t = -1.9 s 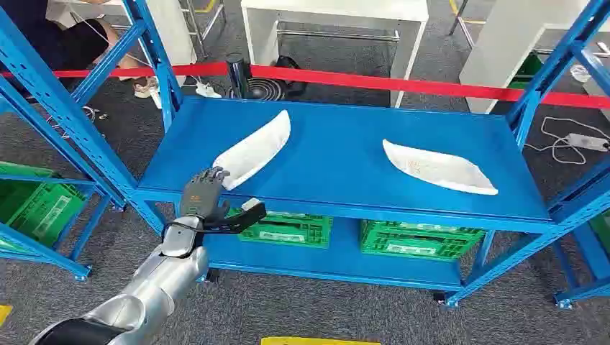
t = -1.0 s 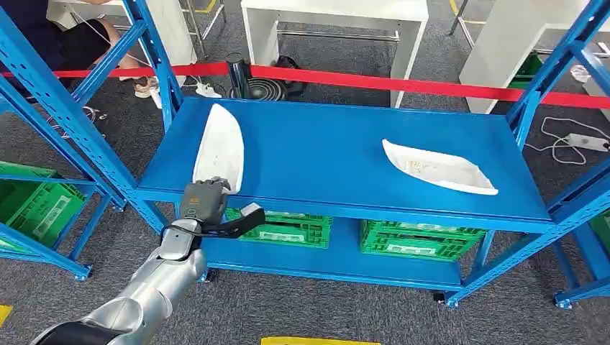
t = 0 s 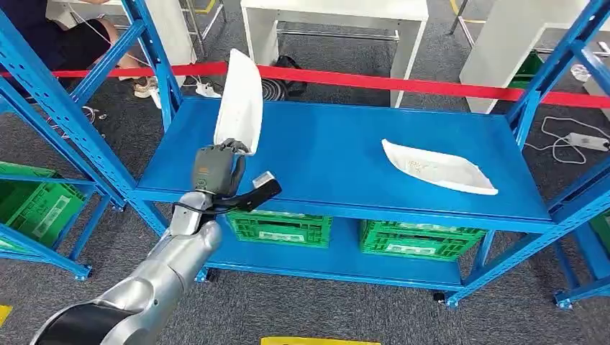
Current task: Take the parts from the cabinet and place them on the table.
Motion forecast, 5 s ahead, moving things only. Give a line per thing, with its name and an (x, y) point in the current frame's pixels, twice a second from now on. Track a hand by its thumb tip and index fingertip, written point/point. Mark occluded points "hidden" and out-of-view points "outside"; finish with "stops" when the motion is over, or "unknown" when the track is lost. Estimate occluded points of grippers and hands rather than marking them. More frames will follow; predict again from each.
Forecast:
white curved plastic part: (240, 105) (228, 34) (223, 20) (218, 6) (226, 8) (235, 7) (247, 5) (253, 5) (254, 7) (252, 7) (261, 7)
left robot hand: (242, 157)/(247, 149) (235, 83)/(236, 72) (230, 62)/(231, 51) (224, 41)/(225, 29) (229, 43)/(231, 31) (237, 43)/(239, 30) (248, 38)/(250, 24) (252, 36)/(254, 22) (253, 38)/(255, 25) (249, 41)/(250, 27) (257, 39)/(259, 25)

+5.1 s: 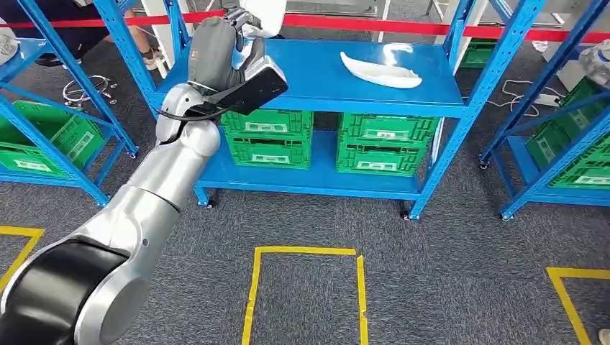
white curved plastic part: (263, 7) (270, 9) (278, 12) (285, 14) (322, 13) (331, 16) (305, 20) (277, 26) stops
left robot hand: (259, 39)/(261, 25) (266, 44)/(268, 30) (272, 49)/(274, 36) (278, 53)/(281, 41) (309, 52)/(314, 41) (318, 60)/(324, 49) (291, 65)/(296, 53) (265, 71)/(270, 61) (261, 69)/(265, 59) (256, 69)/(259, 57) (257, 64)/(260, 52)

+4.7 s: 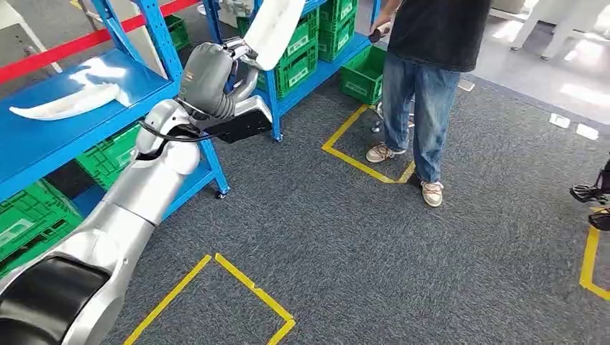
white curved plastic part: (275, 25) (276, 21) (283, 22) (292, 25) (301, 28) (321, 28) (340, 29) (347, 37) (344, 42) (329, 43) (330, 47)
left robot hand: (254, 69)/(256, 56) (258, 61)/(262, 50) (263, 62)/(267, 51) (268, 66)/(272, 53) (273, 69)/(276, 55) (293, 70)/(297, 57) (313, 72)/(317, 60) (313, 80)/(318, 68) (306, 87)/(311, 75) (294, 91)/(298, 79) (296, 97)/(299, 84)

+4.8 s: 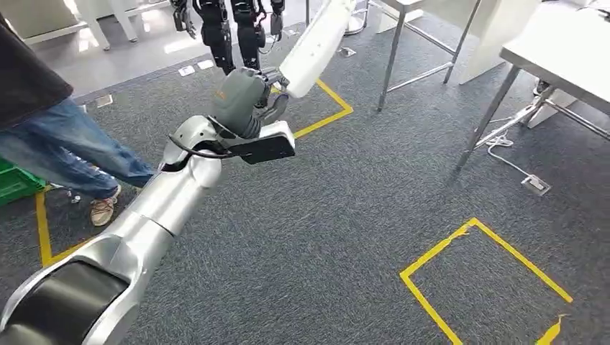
white curved plastic part: (318, 46) (349, 49) (379, 53) (418, 50) (433, 52) (447, 57) (463, 62) (478, 68) (485, 67) (490, 66) (463, 65)
left robot hand: (284, 95)/(288, 83) (313, 98)/(317, 86) (343, 101)/(346, 88) (378, 101)/(382, 86) (387, 106)/(394, 91) (394, 114)/(401, 98) (402, 121)/(408, 105) (409, 129)/(416, 112) (411, 129)/(418, 112) (412, 128)/(419, 110) (396, 123)/(403, 107)

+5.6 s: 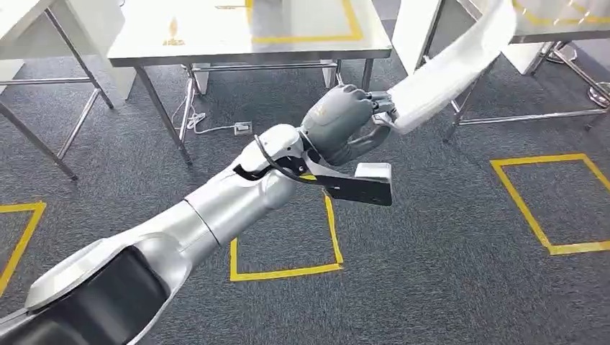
white curved plastic part: (454, 71) (450, 73) (455, 69) (447, 75) (450, 78) (419, 81) (375, 87) (310, 88) (222, 99) (180, 117) (161, 139)
left robot hand: (388, 127)/(395, 112) (385, 130)/(393, 114) (387, 127)/(395, 112) (382, 129)/(390, 114) (385, 131)/(393, 116) (367, 134)/(374, 120) (334, 132)/(340, 118) (285, 127)/(290, 113) (212, 128)/(212, 115) (172, 143)/(163, 120) (150, 163)/(129, 124)

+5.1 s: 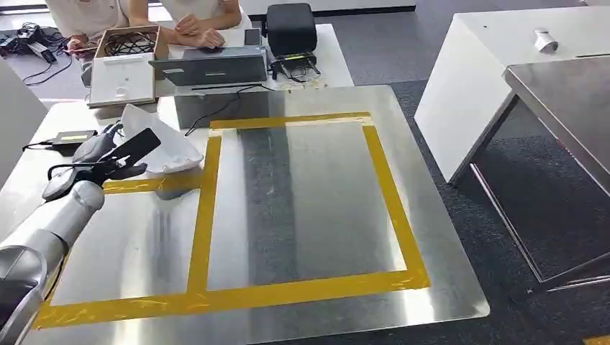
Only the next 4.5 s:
white curved plastic part: (157, 143) (151, 142) (141, 134) (174, 113) (199, 97) (217, 86) (225, 75) (231, 64) (221, 47) (220, 35)
left robot hand: (146, 167)/(122, 125) (170, 143)/(149, 107) (184, 116)/(179, 77) (250, 103)/(244, 58) (292, 109)/(286, 60) (317, 127)/(313, 76) (321, 134)/(317, 83) (319, 139)/(315, 89) (276, 139)/(271, 93) (279, 141)/(275, 95)

